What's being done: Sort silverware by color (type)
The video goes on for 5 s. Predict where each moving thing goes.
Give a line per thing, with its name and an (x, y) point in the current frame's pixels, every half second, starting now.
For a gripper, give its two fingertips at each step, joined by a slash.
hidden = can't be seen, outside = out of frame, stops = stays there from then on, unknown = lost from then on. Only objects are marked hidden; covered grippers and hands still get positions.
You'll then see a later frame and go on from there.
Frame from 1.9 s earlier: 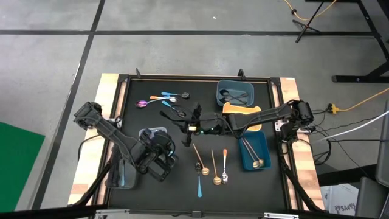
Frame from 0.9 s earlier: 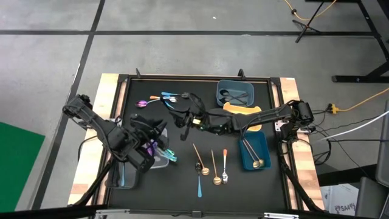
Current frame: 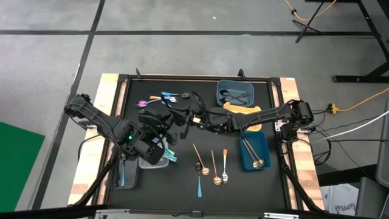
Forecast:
black spoon: (171, 108) (171, 109) (171, 109) (171, 109) (171, 109) (171, 107) (171, 105) (169, 102) (166, 99) stops
robot's left gripper: (172, 115)/(175, 117) (172, 117)/(176, 120) (172, 117)/(175, 119) (173, 117)/(176, 119) (174, 118)/(174, 118) (174, 119)/(174, 119) (170, 122)/(170, 123) (169, 126)/(169, 126) (170, 114)/(172, 116) (166, 110)/(170, 113) (167, 109)/(170, 112)
robot's right gripper: (170, 109)/(170, 109) (170, 109)/(170, 109) (169, 111)/(169, 111) (169, 111)/(169, 111) (169, 111)/(169, 111) (169, 111)/(169, 111) (170, 108)/(170, 108) (170, 98)/(170, 98) (169, 99)/(169, 99) stops

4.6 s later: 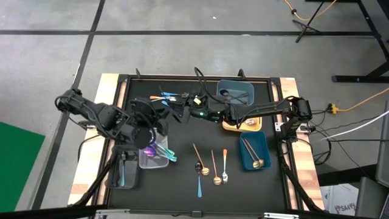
black spoon: (166, 100) (166, 99) (165, 99) (165, 99) (166, 100) (166, 100) (166, 100) (166, 101) (166, 103) (167, 108) (169, 112)
robot's left gripper: (165, 109)/(169, 112) (167, 110)/(170, 112) (168, 110)/(172, 112) (169, 109)/(173, 111) (171, 109)/(174, 111) (172, 109)/(173, 109) (173, 110)/(173, 110) (173, 111)/(173, 111) (173, 113)/(173, 113) (173, 119)/(173, 119) (172, 123)/(172, 123)
robot's right gripper: (168, 102)/(168, 102) (167, 101)/(167, 101) (167, 101)/(167, 101) (167, 101)/(167, 101) (167, 102)/(167, 102) (167, 102)/(167, 102) (167, 102)/(167, 102) (167, 104)/(167, 104) (166, 109)/(166, 107) (166, 113)/(166, 111) (170, 113)/(170, 111)

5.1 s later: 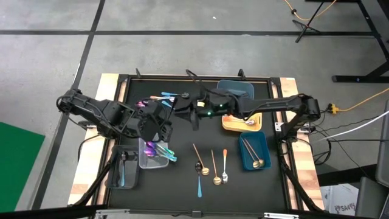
black spoon: (170, 113) (170, 120) (184, 142) (193, 151) stops
robot's left gripper: (172, 124)/(172, 124) (171, 131)/(171, 131) (183, 150)/(183, 150) (192, 160)/(192, 160) (191, 160)/(191, 160) (188, 161)/(188, 161) (186, 160)/(186, 160) stops
robot's right gripper: (174, 113)/(174, 111) (192, 122)/(192, 118) (197, 154)/(195, 149) (198, 155)/(197, 151) (198, 149)/(197, 145) (197, 155)/(196, 150) (195, 157)/(194, 152) (195, 158)/(195, 153) (194, 157)/(193, 152) (199, 156)/(198, 152) (199, 156)/(198, 151)

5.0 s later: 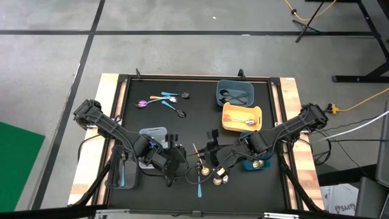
black spoon: (193, 155) (193, 155) (194, 155) (194, 155) (194, 155) (202, 146) (211, 134) (221, 123) (228, 107) (235, 91) (239, 87)
robot's right gripper: (199, 156)/(198, 151) (197, 155)/(196, 150) (197, 157)/(196, 153) (197, 155)/(197, 155) (197, 154)/(197, 154) (205, 150)/(205, 150) (218, 146)/(218, 146) (233, 127)/(233, 127) (251, 106)/(251, 106) (252, 94)/(252, 94) (245, 91)/(245, 91)

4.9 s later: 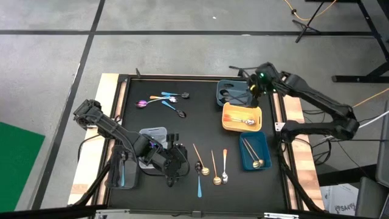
black spoon: (239, 87) (238, 88) (237, 89) (236, 91) (235, 94) stops
robot's right gripper: (247, 91)/(247, 91) (243, 92)/(243, 92) (240, 94)/(240, 94) (244, 90)/(244, 90) (244, 91)/(245, 89) (244, 91)/(245, 89) (246, 90)/(247, 88) (236, 98)/(236, 95) (225, 122)/(225, 119) (225, 139)/(226, 136) (226, 148)/(227, 146)

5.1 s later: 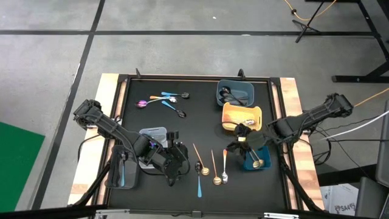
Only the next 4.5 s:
robot's right gripper: (226, 150)/(227, 148) (229, 160)/(230, 158) (224, 164)/(225, 163) (225, 167)/(227, 165) (222, 164)/(224, 162) (222, 168)/(224, 166) (223, 167)/(225, 165) (223, 168)/(225, 166) (223, 173)/(225, 170) (222, 175)/(223, 172)

